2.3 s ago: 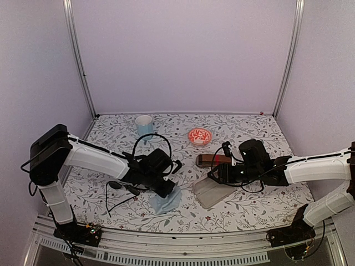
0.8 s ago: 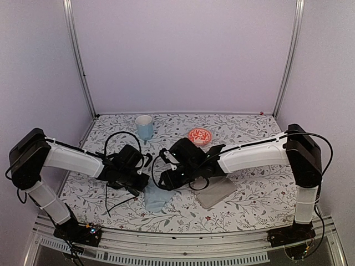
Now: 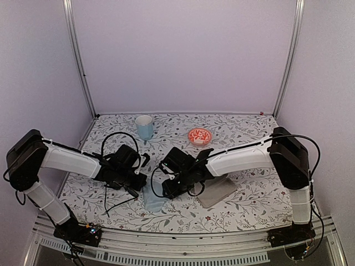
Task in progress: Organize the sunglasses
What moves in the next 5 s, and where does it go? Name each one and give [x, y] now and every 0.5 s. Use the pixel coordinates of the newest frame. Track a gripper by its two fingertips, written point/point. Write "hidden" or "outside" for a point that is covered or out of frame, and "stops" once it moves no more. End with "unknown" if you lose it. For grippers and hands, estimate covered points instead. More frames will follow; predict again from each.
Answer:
light blue cleaning cloth: [156, 196] [156, 196] [156, 196] [159, 195] [162, 194] [163, 193] [163, 193] [163, 192] [165, 187] stops
robot's left gripper: [145, 183]/[145, 183] [146, 184]/[146, 184] [147, 184]/[147, 184] [149, 184]/[149, 184] [151, 181]/[155, 182] [148, 175]/[154, 177] [151, 177]/[154, 179] [155, 175]/[155, 175] [157, 172]/[157, 172] [158, 171]/[158, 171] [157, 174]/[158, 175]
robot's right gripper: [164, 195]/[174, 190] [167, 193]/[176, 189] [169, 192]/[172, 190] [173, 186]/[173, 186] [178, 181]/[178, 181] [180, 182]/[180, 182] [180, 182]/[180, 182] [180, 180]/[180, 179] [183, 172]/[183, 171] [184, 172]/[184, 171] [181, 178]/[181, 178]

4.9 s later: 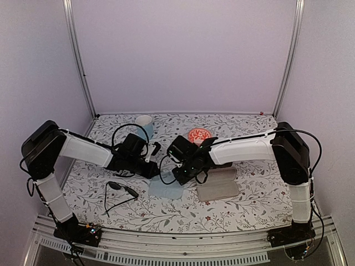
robot's left gripper: [158, 172]/[159, 172] [156, 176]/[157, 176] [155, 179]/[155, 179] [156, 180]/[156, 180] [155, 182]/[155, 182] [154, 183]/[154, 183] [154, 184]/[154, 184] [153, 187]/[153, 187] [150, 191]/[153, 192] [147, 188]/[151, 191] [149, 183]/[155, 186]
robot's right gripper: [181, 176]/[181, 176] [181, 181]/[181, 181] [180, 186]/[181, 186] [180, 188]/[181, 188] [179, 190]/[180, 190] [178, 191]/[179, 191] [178, 193]/[179, 192] [177, 195]/[179, 194] [177, 199]/[180, 197] [177, 195]/[180, 193] [172, 191]/[176, 189]

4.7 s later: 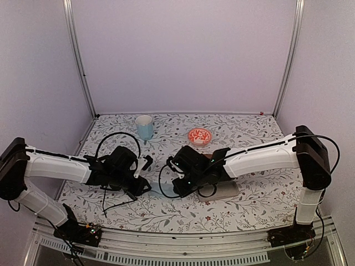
robot's left gripper: [146, 186]/[151, 189] [152, 184]/[157, 187] [149, 187]/[155, 190] [149, 183]/[154, 186] [152, 182]/[158, 186] [150, 179]/[156, 183] [149, 179]/[155, 182] [151, 177]/[157, 180] [155, 183]/[161, 187] stops
robot's right gripper: [175, 190]/[179, 189] [172, 194]/[176, 192] [174, 197]/[177, 195] [177, 198]/[179, 197] [177, 198]/[179, 197] [178, 200]/[180, 199] [181, 201]/[182, 200] [179, 199]/[181, 198] [176, 197]/[178, 196] [178, 203]/[180, 202] [181, 206]/[183, 205]

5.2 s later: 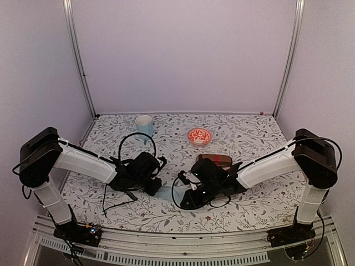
robot's right gripper: [181, 206]/[183, 205] [174, 196]/[176, 195] [180, 201]/[182, 200] [179, 199]/[182, 199] [182, 192]/[187, 191] [187, 193]/[193, 192] [188, 191]/[194, 190] [184, 190]/[190, 189] [184, 189]/[189, 189] [184, 189]/[188, 189] [185, 190]/[186, 190]

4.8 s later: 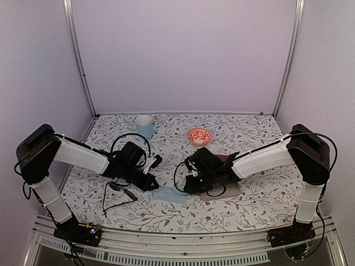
light blue cleaning cloth: [170, 194] [169, 193] [179, 197] [198, 200] [217, 200] [221, 194] [220, 193] stops
robot's left gripper: [158, 187]/[158, 187] [159, 183]/[159, 183] [165, 193]/[165, 193] [186, 198]/[186, 199] [204, 196]/[204, 196] [206, 192]/[206, 192] [205, 189]/[205, 189] stops
robot's right gripper: [185, 190]/[187, 189] [186, 189]/[186, 189] [197, 192]/[198, 192] [218, 196]/[219, 196] [236, 193]/[237, 193] [236, 184]/[236, 184] [235, 181]/[235, 181] [234, 181]/[234, 181] [233, 181]/[233, 181] stops

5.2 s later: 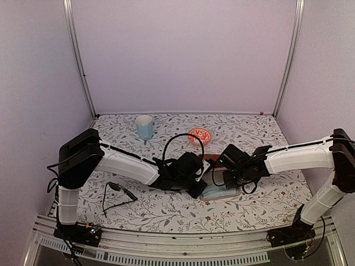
robot's left gripper: [204, 187]/[204, 187] [203, 186]/[205, 188] [204, 180]/[207, 183] [206, 187]/[210, 190] [207, 191]/[211, 194] [205, 191]/[209, 194] [202, 190]/[206, 193] [199, 189]/[203, 193] [177, 182]/[183, 187] [136, 185]/[145, 188] [125, 200]/[136, 203]
robot's right gripper: [232, 179]/[232, 179] [230, 180]/[234, 179] [229, 180]/[234, 179] [223, 187]/[227, 186] [221, 190]/[225, 189] [222, 191]/[226, 190] [225, 188]/[230, 187] [221, 186]/[227, 185] [209, 187]/[215, 185] [189, 188]/[196, 185] [186, 189]/[192, 186]

